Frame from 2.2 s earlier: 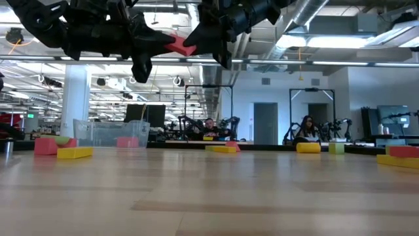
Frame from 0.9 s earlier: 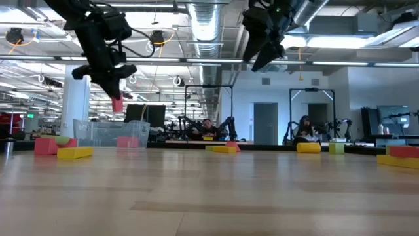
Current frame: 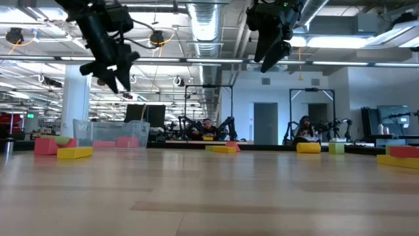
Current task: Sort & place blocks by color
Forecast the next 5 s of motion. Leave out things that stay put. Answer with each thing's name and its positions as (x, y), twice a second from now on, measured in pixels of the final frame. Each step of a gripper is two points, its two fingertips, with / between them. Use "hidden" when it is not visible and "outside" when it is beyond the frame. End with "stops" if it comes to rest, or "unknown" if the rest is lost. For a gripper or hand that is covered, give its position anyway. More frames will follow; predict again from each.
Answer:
robot's left gripper: (119, 92)/(129, 91) (112, 90)/(120, 82) (57, 108)/(71, 106) (50, 131)/(65, 132) (51, 136)/(66, 136) (46, 143)/(60, 145) (48, 145)/(57, 146) (64, 116)/(70, 114) outside outside outside
robot's right gripper: (256, 62)/(263, 73) (258, 63)/(265, 73) (254, 61)/(261, 71) (254, 60)/(261, 71) (254, 59)/(261, 70) (254, 59)/(261, 70) (254, 59)/(261, 70) (254, 60)/(261, 70) (253, 59)/(260, 70) (246, 56)/(253, 67) (250, 58)/(256, 69)

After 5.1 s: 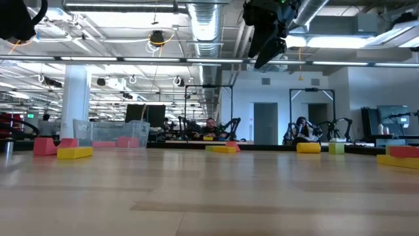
red rectangular block: (406, 151) (406, 151) (406, 151) (406, 151) (406, 151) (405, 151) (403, 151) (399, 151) (385, 138) (327, 92) (251, 44)
robot's left gripper: outside outside (120, 74)/(112, 58) (136, 78)/(131, 64) (139, 76)/(134, 62) (142, 73)/(136, 59) (140, 75)/(133, 60) (140, 74)/(134, 59) (140, 74)/(134, 59) (171, 30)/(164, 5) outside
robot's right gripper: (250, 58)/(256, 69) (255, 60)/(263, 71) (321, 87)/(331, 91) (386, 115)/(409, 114) (390, 124)/outside (385, 152)/outside (375, 160)/outside (382, 159)/outside (386, 149)/(403, 149) (323, 101)/(335, 104) (222, 7)/(227, 20)

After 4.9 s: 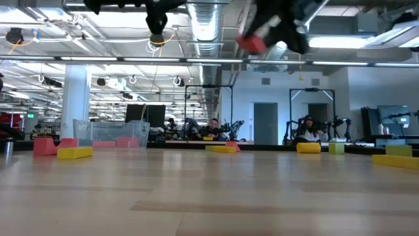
red rectangular block: (251, 44) hidden hidden (219, 3) (219, 2) (217, 2) (198, 20) (128, 92) (111, 120) (108, 143) (108, 144)
robot's left gripper: outside outside outside (216, 4)/outside outside outside (209, 19)/(208, 11) (127, 94)/(132, 94) (111, 116)/(120, 117) (113, 108)/(128, 110) (133, 96)/(147, 94)
robot's right gripper: (244, 41)/(251, 52) outside outside outside/(214, 6) outside/(214, 5) outside/(213, 4) (218, 3)/(223, 23) (225, 14)/(232, 33) (223, 20)/(230, 39) (228, 25)/(236, 44) (250, 49)/(258, 64)

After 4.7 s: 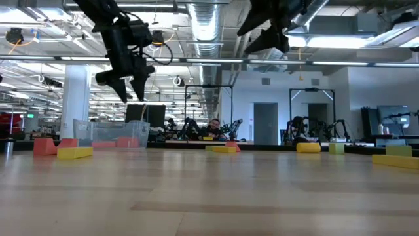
robot's left gripper: (126, 102)/(141, 101) (137, 82)/(151, 77) (148, 68)/(158, 55) (146, 61)/(154, 46) (145, 58)/(154, 43) (142, 61)/(149, 45) (142, 62)/(148, 45) (140, 63)/(146, 46) (140, 63)/(146, 47) (138, 65)/(143, 50) (157, 77)/(162, 64)
robot's right gripper: (238, 36)/(246, 54) (258, 56)/(265, 70) (281, 71)/(289, 80) (287, 97)/(300, 104) (241, 93)/(252, 104) (222, 129)/(236, 135) (223, 145)/(237, 146) (222, 147)/(234, 147) (227, 147)/(232, 148) (224, 129)/(226, 130) (257, 82)/(258, 82)

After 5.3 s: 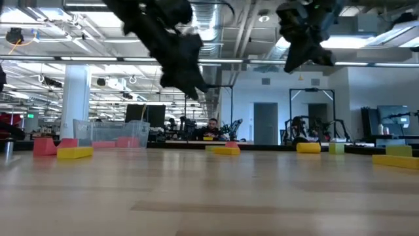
yellow rectangular block: (227, 151) (227, 151) (227, 151) (227, 151) (228, 151) (242, 126) (310, 48) hidden hidden hidden hidden
robot's left gripper: (197, 100)/(206, 94) (219, 133)/(237, 131) (213, 141)/(233, 143) (212, 157)/(232, 160) (216, 157)/(234, 160) (224, 140)/(236, 139) (305, 54)/(315, 27) outside outside outside outside
robot's right gripper: (285, 71)/(286, 72) (300, 67)/(300, 67) (301, 67)/(301, 68) (300, 66)/(301, 67) (300, 65)/(300, 66) (312, 59)/(313, 60) (337, 16)/(337, 18) (338, 13)/(338, 15) (335, 10)/(336, 12) (340, 7)/(340, 9) (335, 13)/(335, 15)

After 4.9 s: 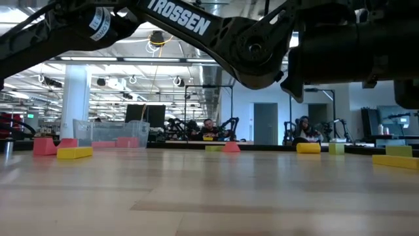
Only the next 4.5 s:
robot's left gripper: outside outside outside outside (282, 69)/(296, 52) (187, 8)/(192, 4) (153, 18)/(153, 16) (157, 30)/(158, 25) (152, 40)/(153, 33) (150, 42)/(152, 36)
robot's right gripper: (337, 11)/(337, 13) (332, 18)/(333, 20) (331, 15)/(331, 17) (335, 8)/(335, 10) (333, 9)/(333, 11) (325, 22)/(326, 25) (320, 60)/(326, 67) (376, 106)/(386, 106) (399, 138)/(396, 136) (412, 161)/(406, 158)

